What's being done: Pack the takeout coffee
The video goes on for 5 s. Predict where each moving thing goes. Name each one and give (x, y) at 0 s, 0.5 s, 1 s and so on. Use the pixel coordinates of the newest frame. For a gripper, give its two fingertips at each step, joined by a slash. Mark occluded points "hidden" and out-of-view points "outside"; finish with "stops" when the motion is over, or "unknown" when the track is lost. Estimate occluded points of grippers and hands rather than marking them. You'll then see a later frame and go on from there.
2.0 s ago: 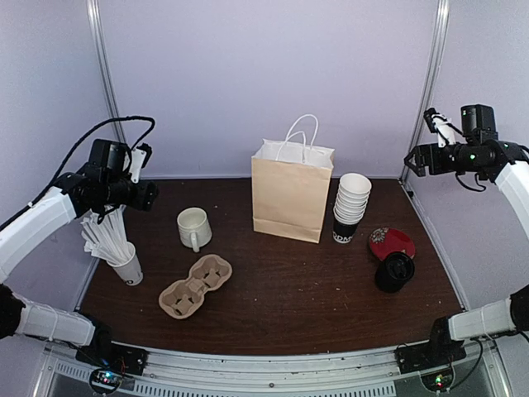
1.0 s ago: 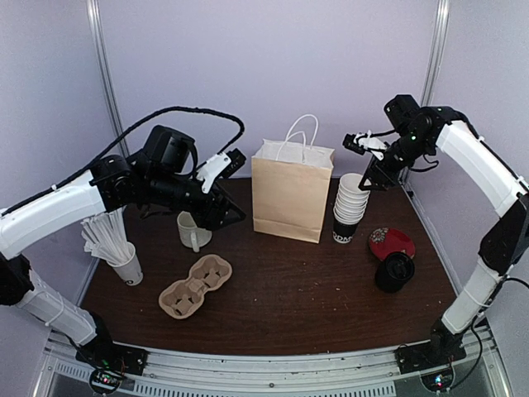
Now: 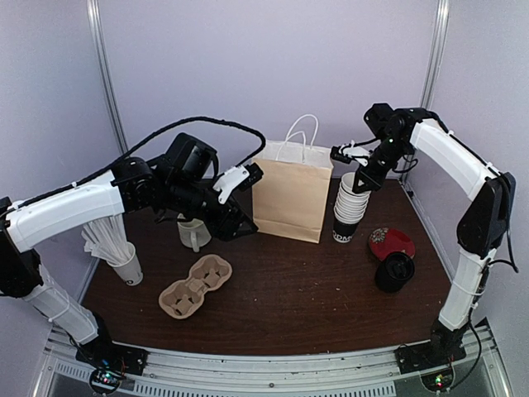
black paper coffee cup: (354, 193) (355, 189) (357, 185) (358, 179) (361, 170) (376, 160) (331, 246) (285, 283) (276, 285) stops
robot's left gripper: (245, 216)/(256, 231) (246, 217)/(257, 232) (246, 219)/(258, 234) (246, 219)/(257, 235) (246, 221)/(257, 237) (244, 218)/(256, 233) (227, 206)/(243, 222) (206, 199)/(225, 214) (203, 201)/(222, 216) (212, 201)/(230, 217) (220, 207)/(237, 223)
robot's right gripper: (355, 192)/(356, 190) (355, 195)/(357, 191) (356, 187)/(356, 187) (356, 174)/(356, 174) (361, 169)/(361, 169) (384, 155)/(384, 155) (345, 246)/(345, 246) (286, 288)/(286, 288) (282, 294)/(279, 285) (347, 256)/(346, 237) (409, 254)/(413, 246)

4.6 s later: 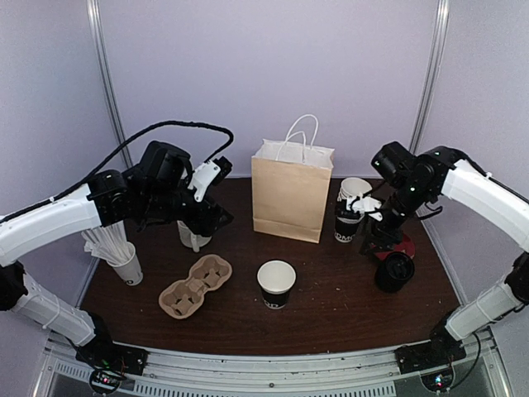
black plastic lid: (399, 266) (399, 266) (399, 265) (398, 265) (400, 262) (401, 259) (403, 259) (387, 235) (364, 203) (356, 203) (356, 199)
robot's left gripper: (214, 203)/(231, 218) (221, 207)/(237, 223) (221, 208)/(237, 223) (222, 209)/(239, 225) (223, 210)/(239, 225) (227, 214)/(243, 229) (231, 218)/(246, 234) (237, 211)/(257, 238) (303, 178)/(320, 219) (329, 182)/(343, 228) (343, 183)/(356, 229)
robot's right gripper: (360, 254)/(361, 236) (410, 256)/(414, 248) (405, 260)/(410, 253) (405, 258)/(406, 256) (408, 255)/(409, 254) (408, 254)/(409, 252) (411, 254)/(413, 253) (398, 236)/(399, 235) (360, 206)/(360, 206) (350, 207)/(349, 207) (349, 203)/(347, 203)

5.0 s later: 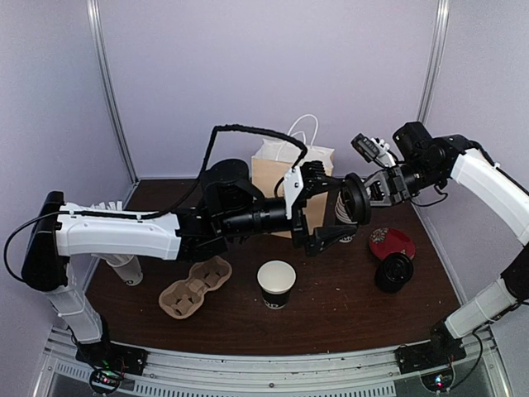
black plastic lid: (356, 199) (357, 199) (352, 200) (323, 214) (287, 252) (278, 265) (278, 271) stops
robot's left gripper: (342, 184)/(355, 230) (347, 177)/(364, 218) (346, 182)/(361, 218) (314, 194)/(327, 227) (282, 236)/(291, 264) (276, 251)/(284, 277) (275, 257)/(283, 282) (275, 259)/(283, 284) stops
robot's right gripper: (349, 203)/(348, 204) (347, 201)/(346, 201) (348, 201)/(343, 204) (362, 223)/(365, 220) (366, 233)/(371, 228) (365, 236)/(371, 230) stops

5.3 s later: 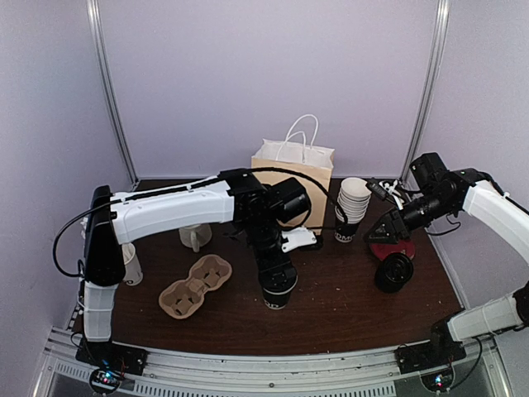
robot's left gripper: (275, 260)/(285, 288) (265, 241)/(279, 274) (230, 256)/(252, 266) (250, 261)/(269, 263) (256, 269)/(270, 271) (258, 271)/(270, 272) (258, 271)/(271, 272) (254, 270)/(267, 272) (255, 270)/(267, 272) (247, 267)/(263, 271) (248, 254)/(263, 259)
robot's right gripper: (365, 239)/(370, 234) (364, 238)/(369, 234) (325, 257)/(329, 256) (301, 272)/(306, 274) (293, 273)/(298, 275) (295, 276)/(298, 278) (297, 276)/(299, 277) (294, 279)/(296, 279) (295, 281)/(297, 280) (288, 276)/(294, 273) (290, 281)/(296, 277)

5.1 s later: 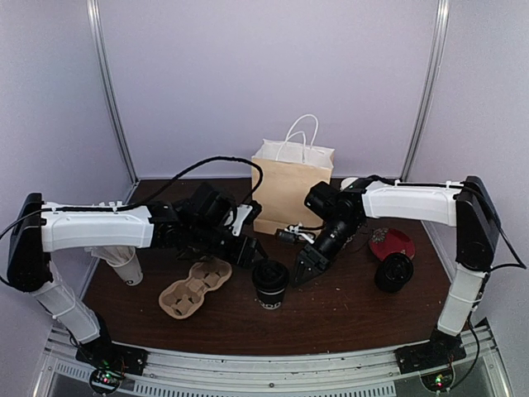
robot's left gripper: (252, 254)/(266, 259) (255, 260)/(266, 264) (256, 261)/(266, 264) (256, 260)/(265, 262) (254, 262)/(263, 264) (251, 263)/(260, 265) (243, 265)/(257, 268) (238, 253)/(252, 255) (246, 264)/(258, 265) stops
robot's right gripper: (292, 286)/(298, 283) (286, 289)/(292, 288) (283, 289)/(292, 290) (280, 286)/(292, 291) (283, 287)/(294, 291) (287, 279)/(298, 282) (295, 258)/(303, 256) (292, 263)/(298, 264) (284, 266)/(291, 270) (283, 272)/(290, 275) (284, 272)/(291, 272)

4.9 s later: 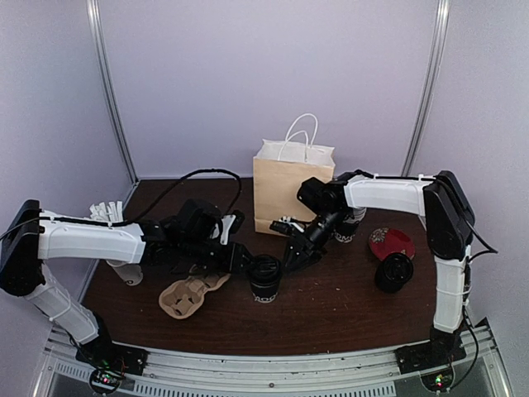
black paper coffee cup: (264, 280) (264, 280) (264, 280) (264, 280) (264, 280) (270, 278) (333, 237) (403, 227) (439, 243) (436, 248) (435, 251)
black plastic lid: (264, 269) (264, 269) (264, 269) (264, 269) (264, 269) (269, 266) (336, 223) (408, 213) (444, 231) (441, 237) (440, 240)
robot's left gripper: (246, 265)/(255, 266) (238, 240)/(266, 245) (185, 193)/(219, 201) (175, 188)/(208, 193) (177, 195)/(210, 201) (178, 196)/(211, 202) (193, 197)/(225, 204) (206, 197)/(238, 205) (207, 198)/(239, 206) (207, 201)/(238, 210) (209, 203)/(239, 213)
robot's right gripper: (284, 272)/(291, 273) (287, 254)/(294, 249) (283, 252)/(283, 225) (267, 277)/(263, 249) (265, 281)/(261, 256) (269, 278)/(266, 255) (340, 235)/(343, 214) (407, 211)/(420, 200) (435, 236)/(451, 232) (430, 237)/(449, 233) (427, 197)/(443, 195)

